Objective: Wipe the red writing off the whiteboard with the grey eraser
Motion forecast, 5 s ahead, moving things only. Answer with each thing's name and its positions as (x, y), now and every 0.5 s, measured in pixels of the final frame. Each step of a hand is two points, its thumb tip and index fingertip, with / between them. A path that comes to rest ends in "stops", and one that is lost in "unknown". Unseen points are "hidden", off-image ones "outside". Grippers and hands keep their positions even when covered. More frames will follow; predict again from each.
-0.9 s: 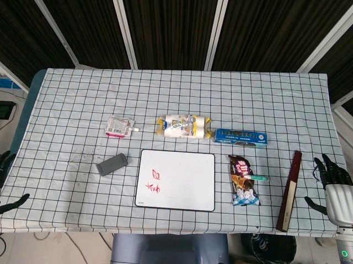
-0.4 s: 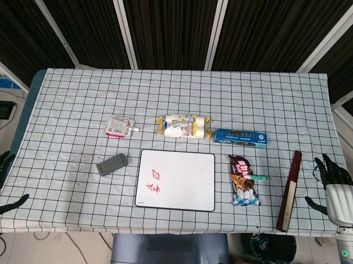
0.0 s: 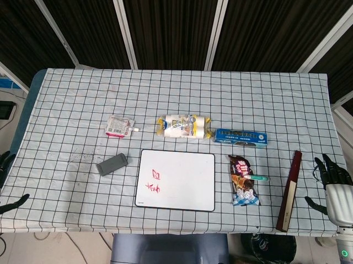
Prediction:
grey eraser: (112, 164) (112, 164) (112, 164) (112, 164) (112, 164) (112, 164) (112, 164) (112, 164) (111, 164) (116, 158) (130, 153)
left robot hand: (29, 195)/(15, 154) (39, 190)/(30, 150) (61, 181)/(57, 142) (88, 175)/(88, 139) (101, 178)/(105, 147) (106, 175)/(109, 148) (109, 174)/(113, 151) (109, 174)/(113, 153) (109, 173)/(112, 153) (112, 168)/(116, 148) (126, 163)/(132, 143)

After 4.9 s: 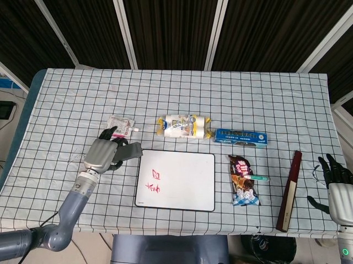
grey eraser: (126, 152) (146, 157) (154, 163) (155, 167) (155, 178) (156, 189) (157, 194) (152, 177) (142, 163) (120, 160) (109, 160)
left robot hand: (122, 162)/(127, 142) (140, 164)/(151, 146) (148, 171)/(159, 153) (149, 174)/(161, 157) (149, 183)/(162, 168) (148, 195)/(163, 180) (149, 199)/(164, 185) (146, 184)/(159, 168) (138, 171)/(149, 153) (116, 168)/(125, 150) (104, 168)/(116, 149)

